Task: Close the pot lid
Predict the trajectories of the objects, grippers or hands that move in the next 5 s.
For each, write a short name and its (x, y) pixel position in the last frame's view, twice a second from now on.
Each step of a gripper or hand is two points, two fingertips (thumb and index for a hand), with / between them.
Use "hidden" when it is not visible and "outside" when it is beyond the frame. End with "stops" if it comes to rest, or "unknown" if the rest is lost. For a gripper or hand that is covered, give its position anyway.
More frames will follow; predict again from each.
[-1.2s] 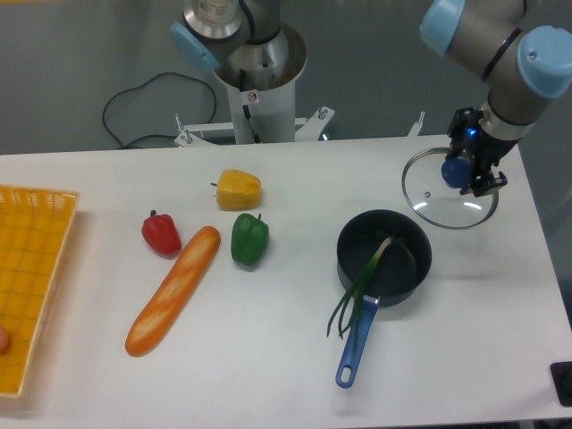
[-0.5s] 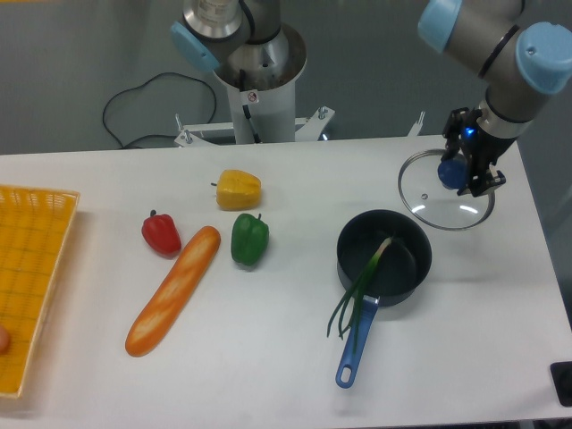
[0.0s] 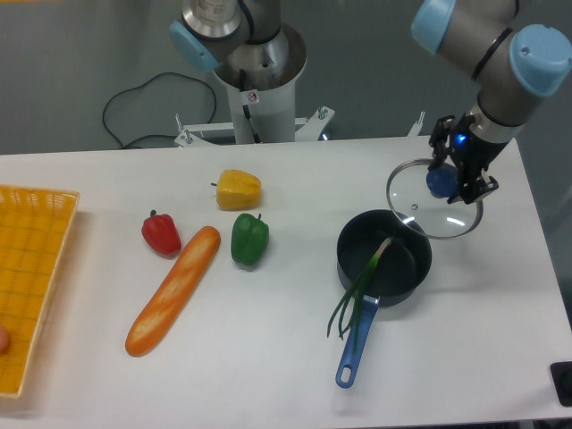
glass lid with blue knob: (434, 198) (413, 217) (396, 234) (385, 239) (375, 240) (370, 241) (374, 244) (377, 247) (376, 251) stops
gripper: (447, 198)/(431, 175) (426, 213)/(407, 190) (414, 233)/(393, 212) (397, 237)/(377, 216) (389, 239)/(369, 217) (381, 242)/(362, 220) (383, 243)/(364, 222) (391, 248)/(371, 226) (388, 253)/(369, 232) stops

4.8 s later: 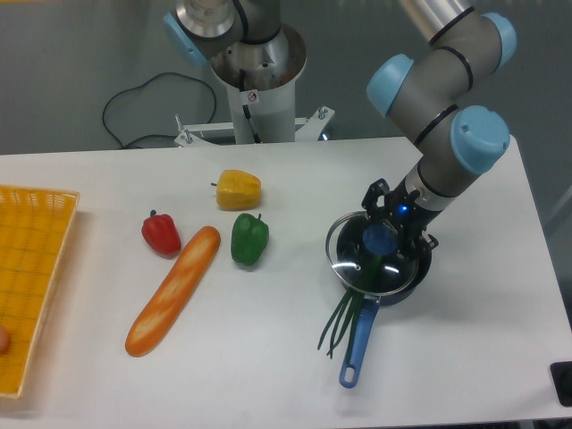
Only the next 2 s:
human hand: outside outside outside (361, 376)/(380, 366) (349, 378)/(365, 367)
gripper: (386, 255)/(366, 234) (389, 257)/(366, 231) (403, 257)/(369, 220) (421, 241)/(386, 204) (443, 213)/(411, 174)

